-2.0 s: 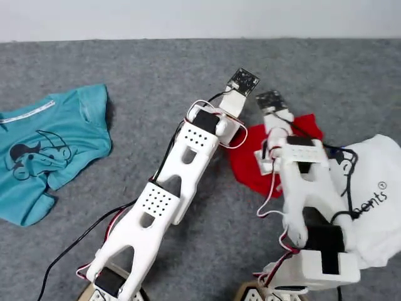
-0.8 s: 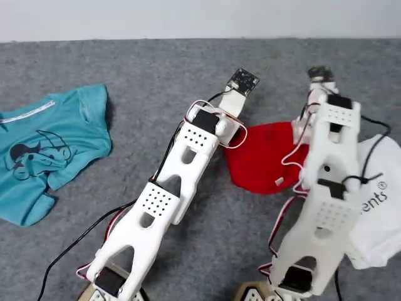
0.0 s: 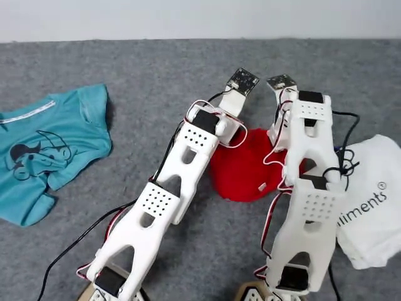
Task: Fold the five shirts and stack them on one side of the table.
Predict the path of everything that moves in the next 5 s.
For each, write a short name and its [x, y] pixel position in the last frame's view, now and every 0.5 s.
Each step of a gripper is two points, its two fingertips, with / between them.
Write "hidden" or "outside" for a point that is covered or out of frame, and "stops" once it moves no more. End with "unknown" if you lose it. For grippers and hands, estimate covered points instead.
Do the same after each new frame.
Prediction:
red shirt: [255, 163] [255, 156] [303, 153] [348, 171] [361, 191] [363, 198] [363, 201] stops
left gripper: [231, 145]/[226, 142] [212, 96]/[202, 93] [208, 81]/[197, 77] [214, 87]/[203, 83] [216, 89]/[205, 84] [218, 93]/[207, 89] [221, 100]/[210, 96] stops
right gripper: [283, 150]/[289, 149] [288, 136]/[294, 135] [343, 140]/[348, 143] outside outside outside outside outside [383, 223]/[392, 233] [381, 228]/[390, 239] [382, 223]/[392, 234]

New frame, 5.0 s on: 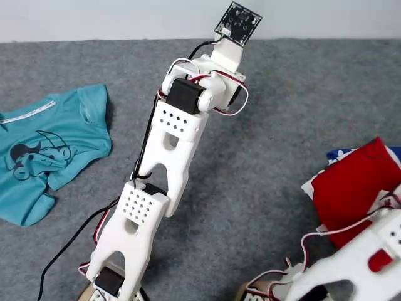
red shirt: [363, 204] [363, 204] [363, 203] [367, 200] [370, 198] [373, 196] stops
teal printed shirt: [46, 150] [46, 150] [46, 150] [46, 150] [46, 150] [47, 150] [49, 149] [52, 148] [58, 146] [63, 145] [63, 144]
left gripper: [221, 101]/[210, 97] [221, 101]/[210, 97] [222, 107]/[211, 103] [189, 103]/[174, 100] [155, 98]/[136, 97] [123, 98]/[102, 99] [96, 120]/[82, 122] [82, 135]/[73, 136] [121, 119]/[106, 118] [140, 109]/[120, 107] [119, 123]/[106, 121]
right gripper: [382, 223]/[392, 234] [375, 231]/[383, 242] [370, 188]/[382, 199] outside outside outside outside outside outside outside outside

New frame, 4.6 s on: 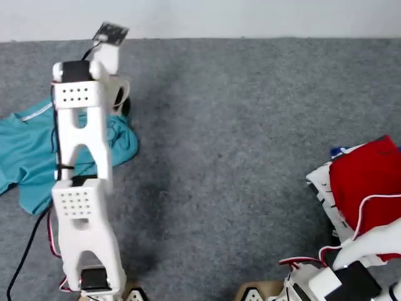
teal printed shirt: [63, 145] [63, 144] [87, 144] [150, 155] [183, 177] [171, 184] stops
left gripper: [127, 112]/[107, 110] [117, 125]/[106, 124] [141, 130]/[136, 129] [192, 143]/[187, 140] [194, 175]/[189, 169] [172, 170]/[161, 163] [152, 154]/[136, 150] [147, 158]/[130, 154] [145, 162]/[130, 158] stops
right gripper: outside outside outside outside outside [310, 174]/[325, 174] [209, 206]/[221, 194] [188, 215]/[199, 201] [185, 225]/[193, 210] [186, 226]/[192, 213] [188, 224]/[193, 214]

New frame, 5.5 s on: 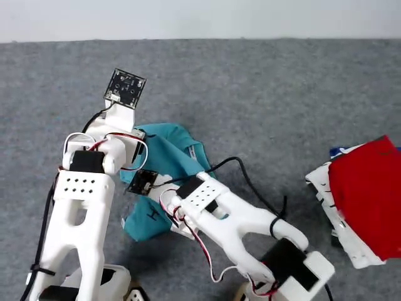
teal printed shirt: [172, 182] [172, 180] [175, 175] [188, 173] [198, 173] [197, 172] [195, 170] [192, 168] [191, 165] [194, 154] [195, 100]
left gripper: [145, 163]/[130, 159] [146, 165]/[131, 160] [147, 165]/[131, 161] [163, 171]/[148, 164] [185, 187]/[173, 175] [218, 212]/[211, 197] [215, 201]/[210, 190] [213, 191]/[208, 184] [200, 177]/[197, 173] [181, 135]/[176, 132] [138, 47]/[133, 45]
right gripper: [190, 221]/[194, 216] [195, 209]/[199, 204] [226, 177]/[230, 174] [275, 159]/[280, 157] [303, 149]/[308, 148] [303, 151]/[308, 149] [302, 154]/[307, 153] [300, 157]/[305, 156] [300, 159]/[305, 158] [316, 130]/[321, 129] [321, 78]/[326, 78]

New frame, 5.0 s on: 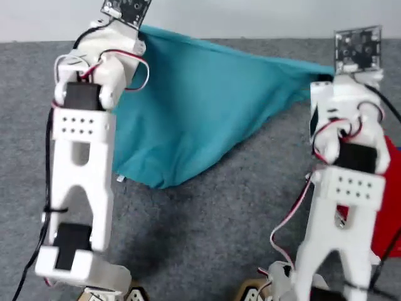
teal printed shirt: [195, 100] [206, 80] [217, 59] [222, 84] [223, 111] [226, 165] [226, 169] [235, 179] [222, 171] [199, 103] [203, 122]
left gripper: [138, 47]/[133, 45] [136, 29]/[131, 27] [133, 11]/[128, 9] [132, 41]/[127, 39] [134, 75]/[129, 72] [129, 144]/[125, 141] [163, 129]/[158, 125] [221, 129]/[217, 124] [176, 105]/[172, 102] [101, 47]/[96, 45] [110, 71]/[105, 68]
right gripper: [321, 78]/[326, 78] [323, 46]/[328, 46] [324, 13]/[329, 13] [323, 58]/[328, 58] [336, 106]/[342, 106] [324, 167]/[330, 166] [306, 175]/[311, 174] [291, 181]/[296, 179] [291, 181]/[296, 179] [301, 79]/[306, 78] [300, 68]/[305, 67]

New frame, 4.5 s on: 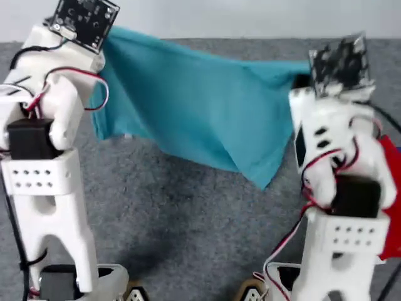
teal printed shirt: [199, 103] [203, 122] [207, 141] [207, 153] [196, 143] [192, 142] [194, 158] [199, 180] [195, 186] stops
left gripper: [101, 47]/[96, 45] [110, 71]/[105, 68] [118, 95]/[113, 92] [126, 105]/[121, 102] [128, 69]/[123, 66] [118, 66]/[113, 64] [120, 93]/[115, 90] [108, 137]/[104, 134] [107, 168]/[102, 165] [107, 178]/[103, 175] [103, 187]/[93, 178]
right gripper: [301, 79]/[306, 78] [300, 68]/[305, 67] [299, 57]/[304, 55] [295, 49]/[300, 48] [280, 56]/[285, 54] [271, 63]/[276, 61] [268, 91]/[273, 89] [263, 142]/[268, 139] [238, 204]/[243, 200] [230, 234]/[235, 228] [224, 239]/[232, 229]

